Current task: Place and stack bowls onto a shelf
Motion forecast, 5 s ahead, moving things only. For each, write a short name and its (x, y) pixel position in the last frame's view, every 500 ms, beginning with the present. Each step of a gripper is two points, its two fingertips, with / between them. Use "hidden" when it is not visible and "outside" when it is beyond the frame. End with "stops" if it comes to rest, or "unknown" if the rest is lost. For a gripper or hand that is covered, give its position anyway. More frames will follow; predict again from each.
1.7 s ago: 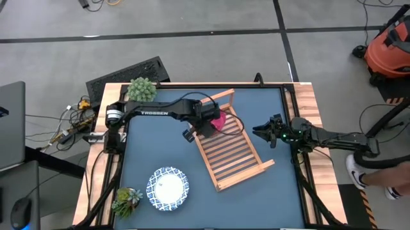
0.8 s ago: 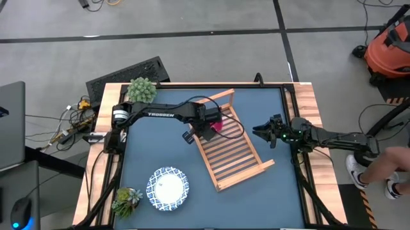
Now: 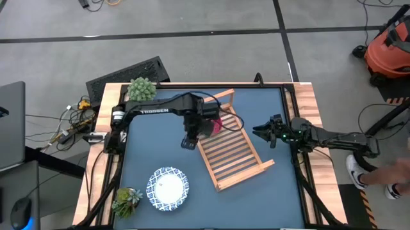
blue and white patterned bowl: (168, 188) (168, 188) (168, 188) (168, 189) (168, 190) (167, 191) (176, 175) (202, 147) (222, 145) (226, 146) (227, 147)
robot's left gripper: (196, 138)/(194, 145) (179, 158)/(179, 167) (162, 171)/(163, 179) (167, 167)/(168, 175) (167, 171)/(168, 175) (167, 172)/(167, 172) (168, 161)/(168, 161) (187, 132)/(187, 132) (207, 135)/(207, 135) (212, 137)/(212, 137) (211, 141)/(211, 141)

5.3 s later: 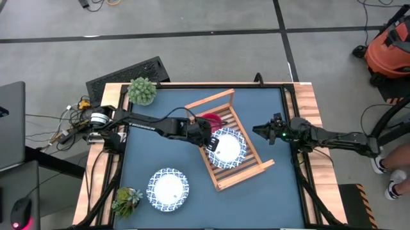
robot's left gripper: (211, 140)/(211, 140) (213, 143)/(213, 143) (211, 145)/(213, 146) (207, 146)/(210, 149) (174, 138)/(177, 144) (157, 167)/(161, 171) (149, 176)/(153, 181) (149, 181)/(153, 186) (152, 183)/(152, 183) (156, 181)/(156, 181) (154, 179)/(157, 183)

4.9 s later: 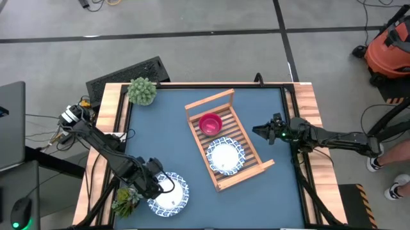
blue and white patterned bowl: (168, 194) (168, 195) (167, 196) (168, 194) (169, 190) (172, 179) (187, 158) (204, 139) (219, 146) (224, 150) (226, 153)
robot's left gripper: (155, 180)/(157, 183) (153, 180)/(156, 185) (156, 183)/(156, 183) (156, 180)/(156, 180) (160, 175)/(160, 175) (161, 167)/(161, 167) (167, 153)/(167, 153) (185, 132)/(185, 132) (203, 138)/(203, 138) (208, 143)/(208, 143) (212, 144)/(212, 144)

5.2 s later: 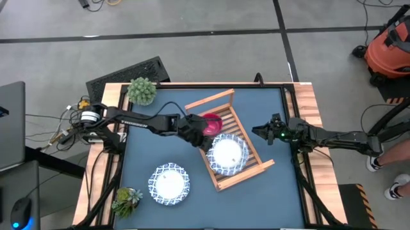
robot's left gripper: (212, 146)/(212, 146) (212, 148)/(212, 148) (211, 147)/(213, 147) (211, 143)/(214, 146) (212, 140)/(217, 144) (199, 143)/(203, 147) (202, 145)/(202, 145) (211, 142)/(211, 143) (209, 146)/(209, 146) (205, 146)/(205, 146) (213, 141)/(213, 141)

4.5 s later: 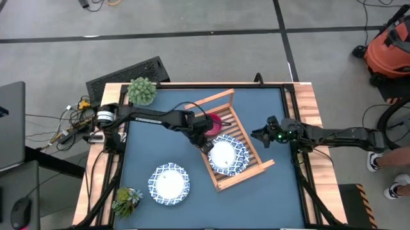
robot's left gripper: (205, 146)/(205, 146) (213, 141)/(213, 141) (213, 145)/(213, 145) (211, 149)/(211, 149) (209, 157)/(209, 157) (177, 159)/(177, 159) (169, 165)/(170, 171) (156, 167)/(159, 175) (154, 171)/(157, 177) (155, 175)/(158, 181) (155, 180)/(155, 181)

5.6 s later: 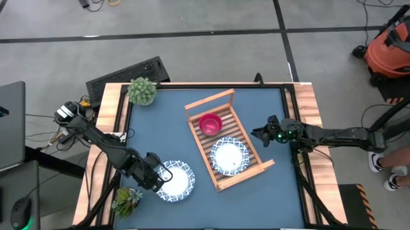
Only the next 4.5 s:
blue and white patterned bowl: (174, 181) (174, 181) (175, 186) (176, 189) (184, 174) (194, 153) (206, 145) (221, 145) (227, 147) (229, 151)
robot's left gripper: (155, 178)/(157, 181) (154, 177)/(159, 181) (158, 181)/(161, 183) (160, 182)/(160, 182) (162, 175)/(162, 175) (178, 151)/(178, 151) (190, 141)/(190, 141) (206, 137)/(206, 137) (215, 138)/(215, 138) (216, 143)/(216, 143)
robot's right gripper: (251, 133)/(253, 131) (251, 133)/(253, 131) (251, 134)/(253, 131) (251, 134)/(253, 131) (251, 134)/(253, 131) (251, 131)/(253, 129) (255, 114)/(258, 113) stops

